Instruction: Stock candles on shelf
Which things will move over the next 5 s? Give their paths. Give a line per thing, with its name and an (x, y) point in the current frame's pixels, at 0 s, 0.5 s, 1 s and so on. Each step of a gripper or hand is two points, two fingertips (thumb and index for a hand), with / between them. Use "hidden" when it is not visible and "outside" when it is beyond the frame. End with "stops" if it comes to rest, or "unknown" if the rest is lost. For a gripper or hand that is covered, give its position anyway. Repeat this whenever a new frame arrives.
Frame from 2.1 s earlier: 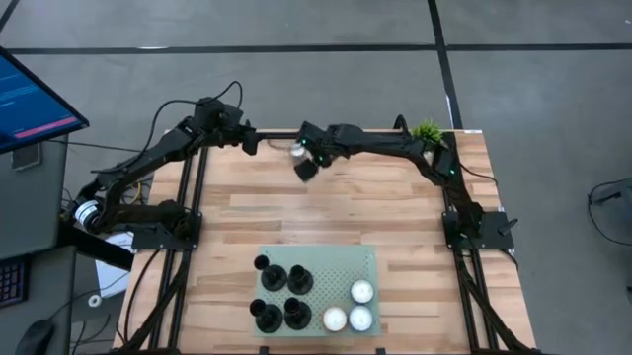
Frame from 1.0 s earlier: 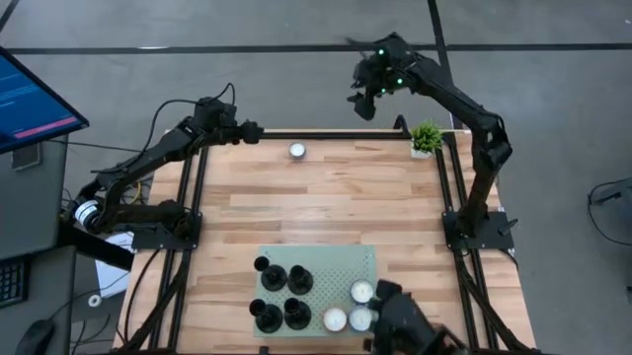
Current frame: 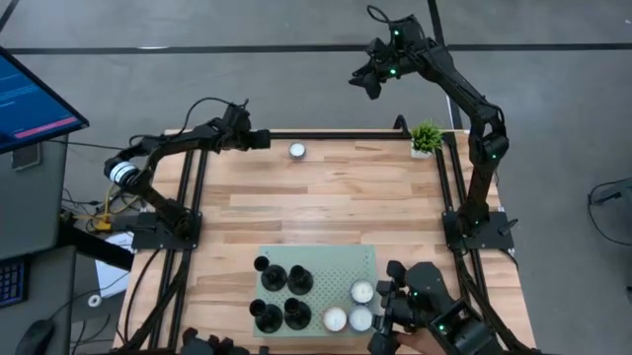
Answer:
green perforated tray: (317, 291) (317, 291) (317, 291) (317, 291) (317, 291) (317, 291) (317, 291) (317, 291) (313, 291) (305, 294) (295, 297)
black candlestick holder: (271, 274) (271, 274) (271, 274) (271, 274) (271, 274) (271, 274) (271, 274) (271, 274) (268, 273) (260, 272) (251, 271)
black candlestick holder: (300, 280) (300, 280) (300, 280) (300, 280) (300, 280) (300, 280) (300, 280) (300, 280) (297, 281) (289, 282) (279, 283)
black candlestick holder: (267, 316) (267, 316) (267, 316) (267, 316) (267, 316) (267, 316) (267, 316) (267, 316) (261, 314) (250, 313) (237, 312)
black candlestick holder: (297, 314) (297, 314) (297, 314) (297, 314) (297, 314) (297, 314) (297, 314) (297, 314) (292, 314) (281, 315) (269, 316)
white candle in glass: (362, 292) (362, 292) (362, 292) (362, 292) (362, 292) (362, 292) (362, 292) (362, 292) (359, 295) (350, 302) (339, 308)
white candle in bluish glass: (360, 319) (360, 319) (360, 319) (360, 319) (360, 319) (360, 319) (360, 319) (360, 319) (356, 322) (345, 328) (332, 334)
white candle in pinkish glass: (335, 319) (335, 319) (335, 319) (335, 319) (335, 319) (335, 319) (335, 319) (335, 319) (329, 321) (318, 325) (305, 328)
left gripper: (271, 141)/(271, 137) (266, 140)/(266, 136) (263, 135)/(263, 131) stops
right gripper: (349, 83)/(352, 74) (345, 82)/(348, 75) (310, 113)/(318, 106) (350, 117)/(356, 111) (363, 106)/(366, 102) (357, 109)/(358, 107) (364, 113)/(365, 110) (360, 123)/(361, 121) (351, 125)/(352, 123) (340, 128)/(341, 126) (332, 132)/(333, 130)
hand on the right: (393, 334)/(389, 308) (380, 341)/(376, 316) outside outside outside (402, 321)/(400, 300) (406, 311)/(403, 290) (399, 311)/(396, 291) (389, 316)/(388, 294) (379, 322)/(382, 297) (369, 327)/(376, 299)

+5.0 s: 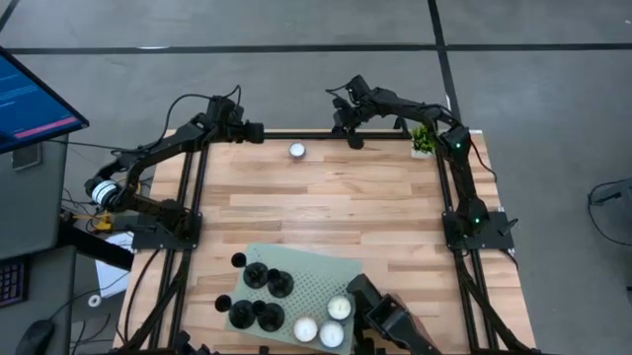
white candle in glass: (339, 308) (341, 308) (341, 308) (341, 308) (341, 308) (341, 308) (341, 307) (340, 301) (339, 295) (338, 291) (333, 292)
white candle in bluish glass: (332, 334) (333, 333) (333, 333) (333, 333) (333, 333) (333, 333) (333, 332) (334, 327) (335, 321) stops
left gripper: (264, 135)/(264, 131) (253, 134)/(253, 130) (251, 142)/(251, 138) (247, 133)/(247, 130) (245, 130)/(245, 127) stops
right gripper: (332, 132)/(333, 130) (341, 133)/(342, 131) (349, 141)/(350, 139) (368, 134)/(369, 132) (373, 173)/(372, 167) (375, 222)/(372, 213) (376, 261)/(371, 250) (369, 259)/(365, 251) (362, 258)/(359, 252) (355, 256)/(352, 253) (350, 253)/(347, 249)
hand on the right: (369, 327)/(376, 299) (374, 328)/(386, 299) (379, 329)/(397, 299) outside outside outside outside outside outside outside outside

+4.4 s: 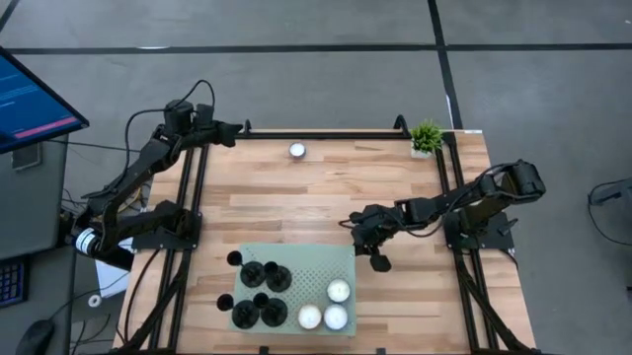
black candlestick holder: (248, 269) (243, 275) (238, 281) stops
black candlestick holder: (278, 277) (273, 281) (268, 285) stops
black candlestick holder: (240, 311) (237, 317) (233, 323) stops
black candlestick holder: (272, 310) (268, 314) (265, 319) stops
left gripper: (243, 127)/(243, 125) (243, 127)/(243, 125) (243, 127)/(243, 125) (241, 125)/(241, 123) (238, 122)/(238, 120) (238, 122)/(238, 120) (241, 126)/(241, 124) (250, 139)/(250, 136) (247, 137)/(247, 134) (249, 142)/(249, 139) (254, 151)/(253, 148)
right gripper: (357, 256)/(354, 253) (351, 254)/(348, 250) (345, 251)/(342, 246) (351, 233)/(348, 224) (355, 198)/(354, 184) (338, 140)/(341, 129) (346, 107)/(349, 96) (347, 109)/(348, 100) (343, 106)/(341, 99) (346, 97)/(344, 92) (342, 108)/(340, 104)
hand on the right: outside outside outside outside outside outside (379, 336)/(392, 311) (382, 326)/(391, 299) (383, 313)/(393, 284) (388, 318)/(391, 295) (382, 343)/(384, 320)

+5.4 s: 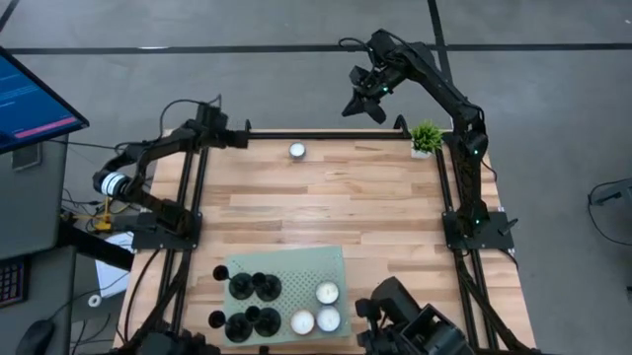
left gripper: (249, 142)/(249, 138) (244, 138)/(244, 134) (230, 130)/(230, 127) (233, 131)/(233, 128) (235, 133)/(235, 130) stops
right gripper: (344, 116)/(342, 113) (355, 123)/(354, 121) (373, 209)/(371, 207) (365, 268)/(364, 266) (359, 306)/(358, 303) (355, 310)/(354, 307) (352, 315)/(350, 312) (346, 310)/(345, 307) (346, 310)/(345, 307) (350, 328)/(348, 325) (349, 332)/(348, 329)

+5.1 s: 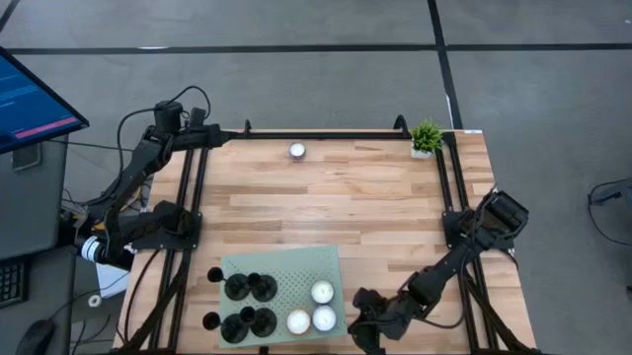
green perforated tray: (281, 295) (281, 295) (281, 295) (280, 295) (268, 288) (258, 281) (253, 277) stops
black candlestick holder: (231, 284) (231, 284) (231, 284) (229, 284) (217, 279) (206, 276) (199, 274) stops
black candlestick holder: (263, 287) (263, 287) (263, 287) (261, 287) (248, 280) (237, 274) (230, 270) stops
black candlestick holder: (228, 326) (228, 326) (228, 326) (227, 326) (216, 320) (208, 316) stops
black candlestick holder: (260, 320) (260, 320) (260, 320) (258, 320) (247, 313) (239, 305) (234, 301) stops
white candle in glass: (322, 292) (322, 292) (322, 292) (321, 291) (308, 280) (297, 268) (290, 260) stops
white candle in bluish glass: (324, 318) (324, 318) (324, 318) (323, 317) (312, 305) (303, 292) (297, 284) stops
white candle in pinkish glass: (298, 321) (298, 321) (298, 321) (297, 321) (287, 311) (279, 300) (274, 293) stops
right gripper: (349, 332)/(348, 329) (347, 322)/(346, 319) (356, 339)/(355, 336) (348, 339)/(346, 336) (336, 324)/(334, 321) (328, 310)/(326, 307) (325, 285)/(323, 282) (332, 207)/(330, 203) (317, 162)/(320, 154) (300, 151)/(303, 141) (299, 152)/(302, 141)

